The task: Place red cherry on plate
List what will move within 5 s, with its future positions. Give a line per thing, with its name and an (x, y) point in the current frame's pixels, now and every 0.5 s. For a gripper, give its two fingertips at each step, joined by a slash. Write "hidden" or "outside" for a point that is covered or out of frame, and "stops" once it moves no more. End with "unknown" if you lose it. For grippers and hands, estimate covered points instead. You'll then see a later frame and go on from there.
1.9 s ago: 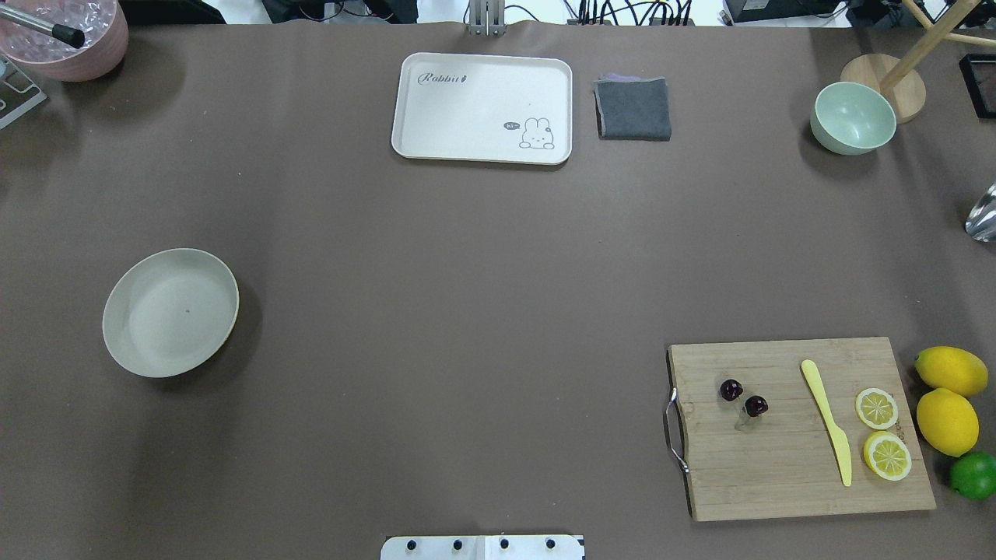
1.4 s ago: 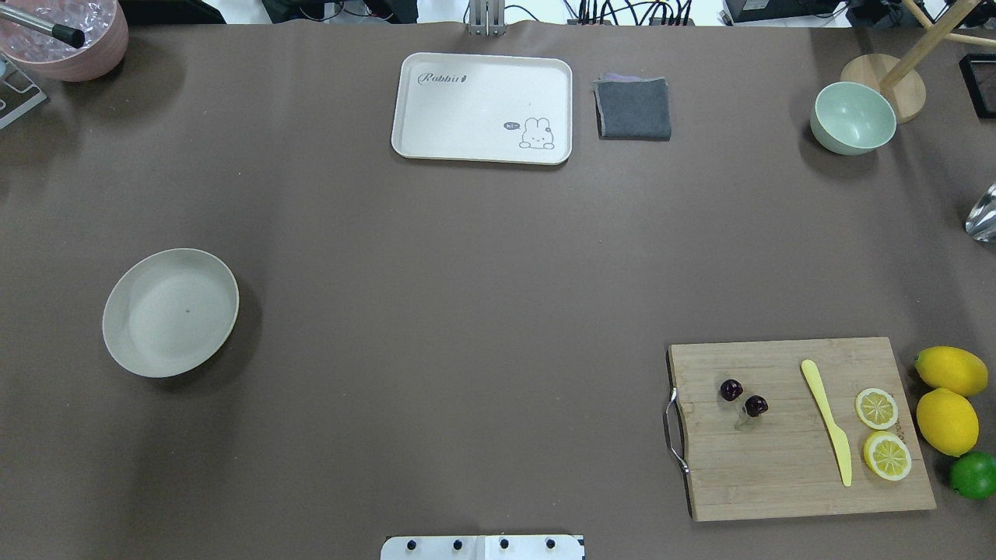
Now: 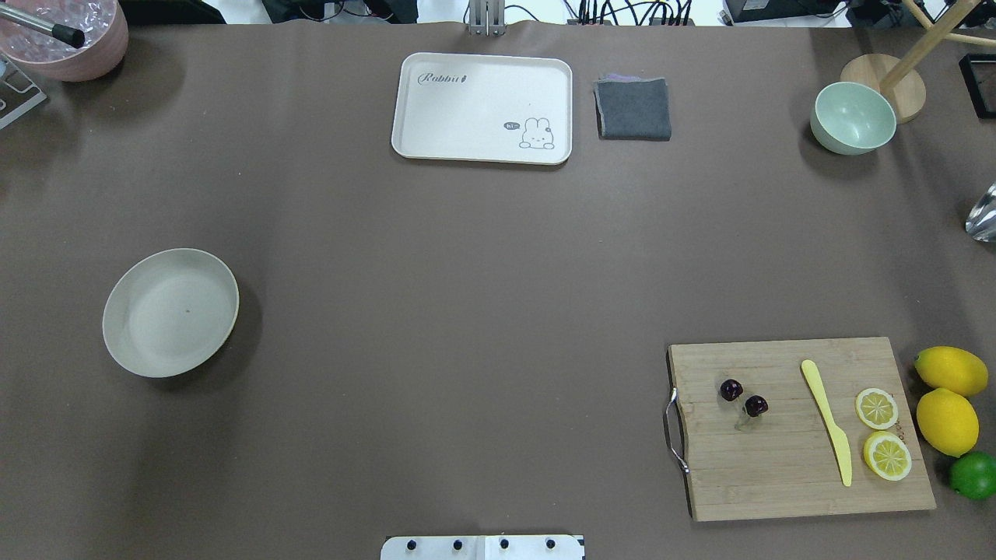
robot's left gripper: outside outside outside outside outside outside outside outside/(15, 247) (70, 289)/(120, 298) (89, 315)/(134, 327) (106, 322)/(125, 327)

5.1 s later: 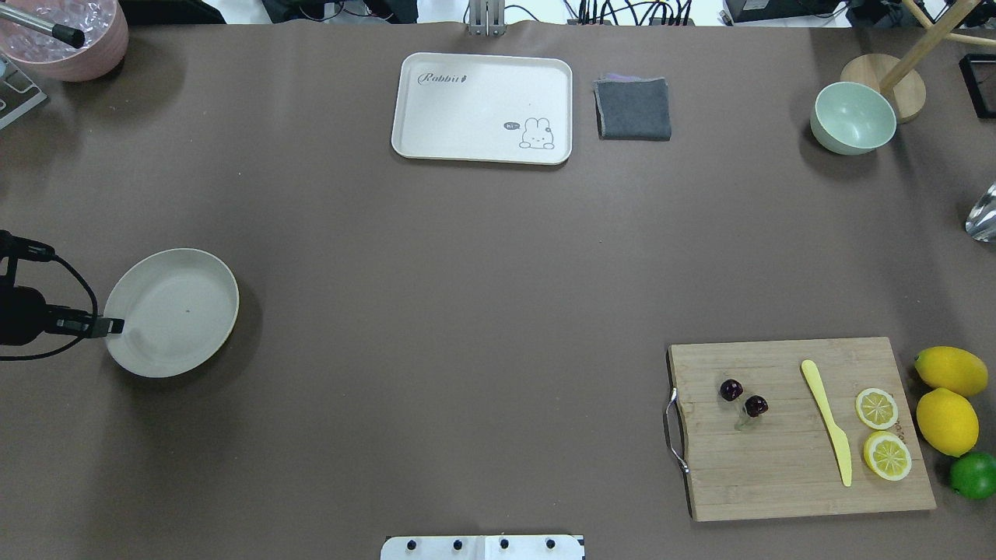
round cream plate: (171, 313) (168, 336) (194, 294) (250, 236) (382, 244) (463, 294) (477, 306) stops
robot's left gripper: (108, 323)/(124, 327) (116, 322)/(119, 323) (119, 271)/(121, 271) (204, 221)/(206, 220) (353, 264)/(356, 264) (414, 309)/(417, 308) (411, 311)/(419, 309) (347, 258)/(399, 244) (307, 226)/(362, 214) (300, 218)/(355, 206) (299, 217)/(354, 206)
robot's right gripper: outside outside outside outside outside outside (909, 190)/(972, 186) (774, 217)/(839, 214) (699, 284)/(760, 277) (696, 352)/(752, 338) (692, 375)/(746, 359)

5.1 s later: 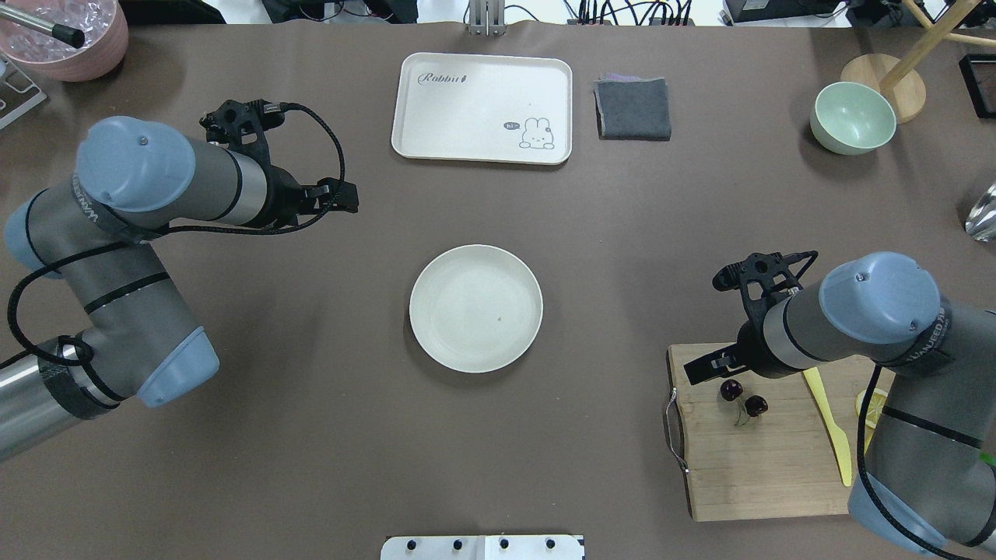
pair of dark red cherries: (744, 400) (744, 400) (744, 400) (744, 400) (693, 371) (641, 341) (583, 314) (506, 296) (483, 306) stops
robot's left gripper: (299, 218)/(354, 206) (302, 220)/(357, 209) (303, 220)/(358, 209) (304, 220)/(359, 209) (305, 217)/(360, 206) (303, 216)/(358, 205) (286, 206)/(342, 201) (248, 191)/(304, 187) (227, 181)/(283, 175) (222, 176)/(278, 170) (202, 158)/(257, 152)
robot's right gripper: (693, 377)/(747, 360) (702, 383)/(752, 368) (714, 391)/(753, 379) (719, 394)/(739, 387) (718, 375)/(735, 369) (680, 335)/(698, 330) (567, 306)/(586, 303) (486, 284)/(505, 282) (462, 295)/(486, 292) (429, 306)/(488, 299) (521, 228)/(582, 222)

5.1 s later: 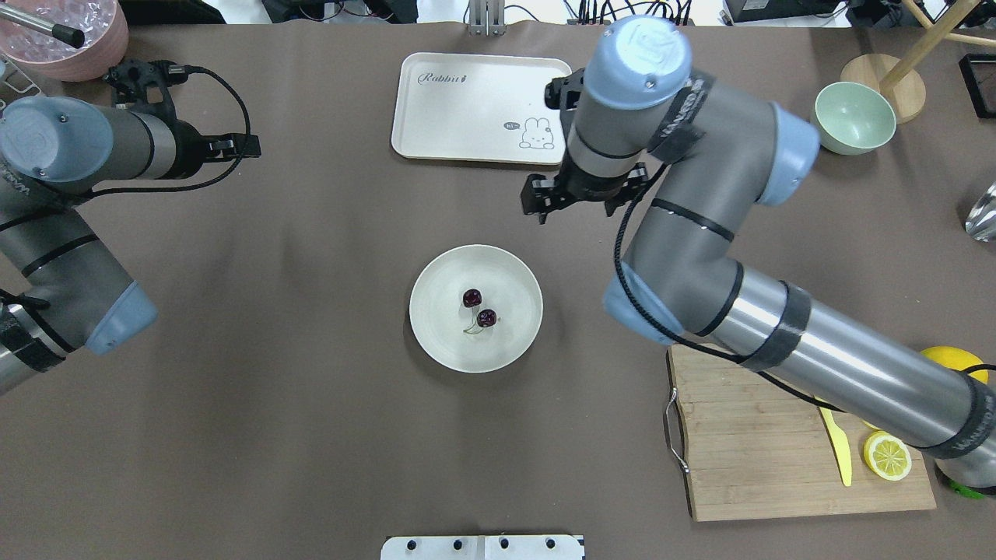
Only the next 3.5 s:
robot's left gripper: (196, 153)/(252, 147) (107, 120)/(167, 121) outside outside outside outside outside outside
robot's right gripper: (545, 219)/(607, 212) (744, 173)/(806, 156) (943, 172)/outside outside outside outside stops

